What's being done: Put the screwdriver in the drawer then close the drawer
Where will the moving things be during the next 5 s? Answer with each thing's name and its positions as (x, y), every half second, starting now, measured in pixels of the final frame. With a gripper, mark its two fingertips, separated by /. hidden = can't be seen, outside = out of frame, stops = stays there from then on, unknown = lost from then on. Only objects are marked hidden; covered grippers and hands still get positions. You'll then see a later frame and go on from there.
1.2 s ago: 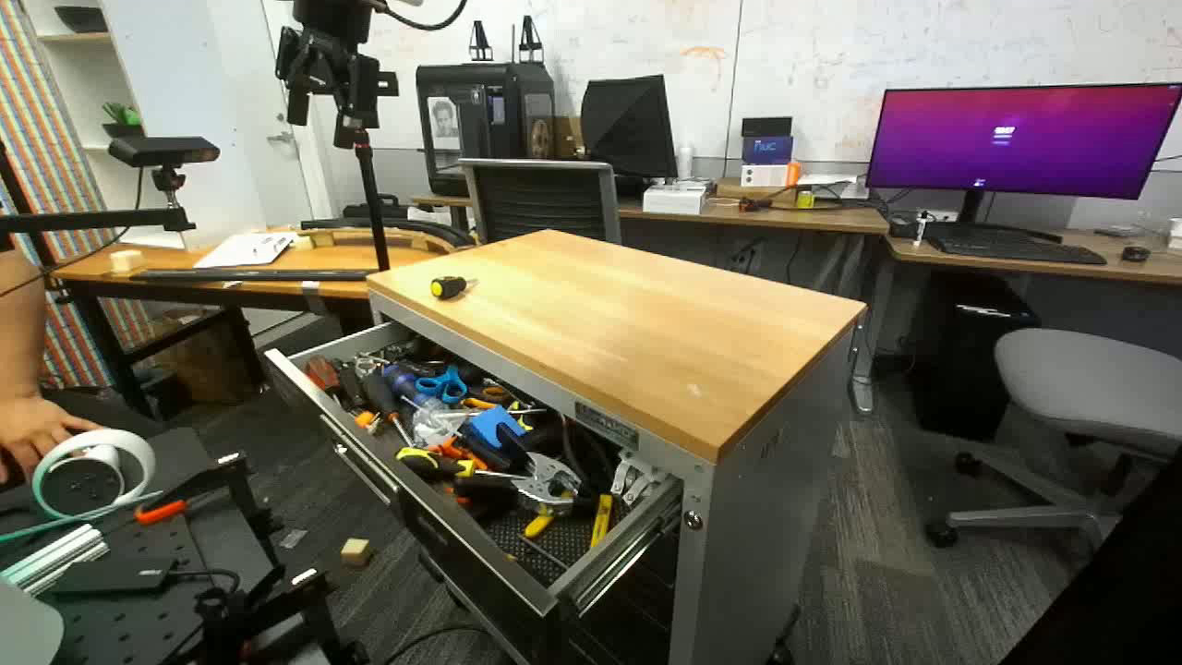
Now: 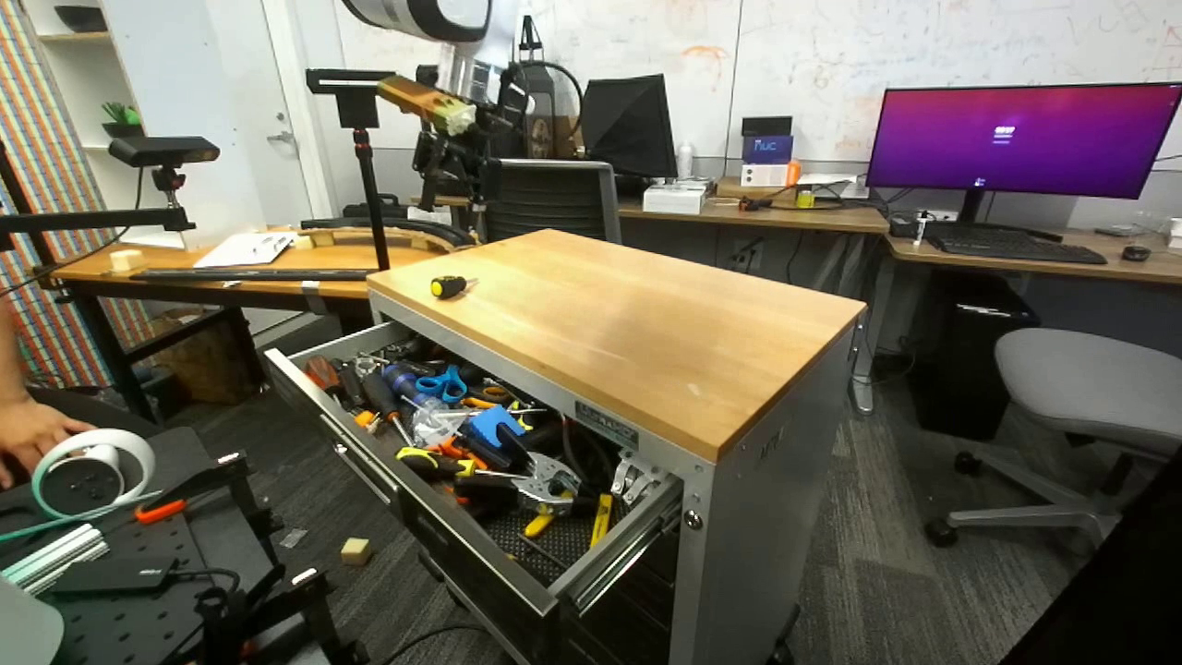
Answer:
stubby black and yellow screwdriver: (451, 286) (451, 286) (451, 286) (453, 288) (432, 302) (402, 351) (393, 388) (393, 388) (393, 388) (400, 385) (414, 379)
gripper: (470, 226)/(430, 207) (493, 280)/(453, 263) (476, 305)/(442, 290) (471, 295)/(459, 292) (458, 309)/(448, 308) (421, 335)/(412, 333) (409, 330)/(388, 311) (358, 382)/(344, 348) (318, 430)/(309, 395) (326, 453)/(320, 440) (362, 429)/(362, 429)

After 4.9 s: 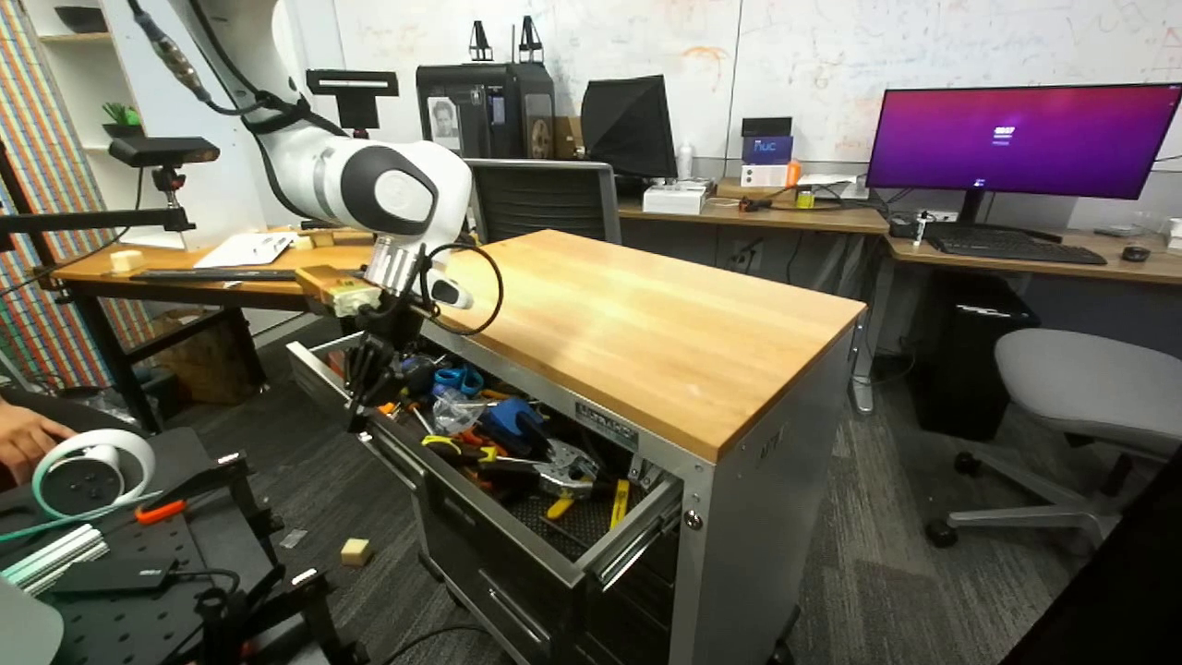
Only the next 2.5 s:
black metal tool drawer: (486, 453) (509, 440) (522, 434) stops
gripper: (355, 432)/(355, 432) (404, 411)/(404, 411) (428, 387)/(428, 387) (429, 355)/(429, 355) (436, 334)/(433, 334) (434, 274)/(408, 277)

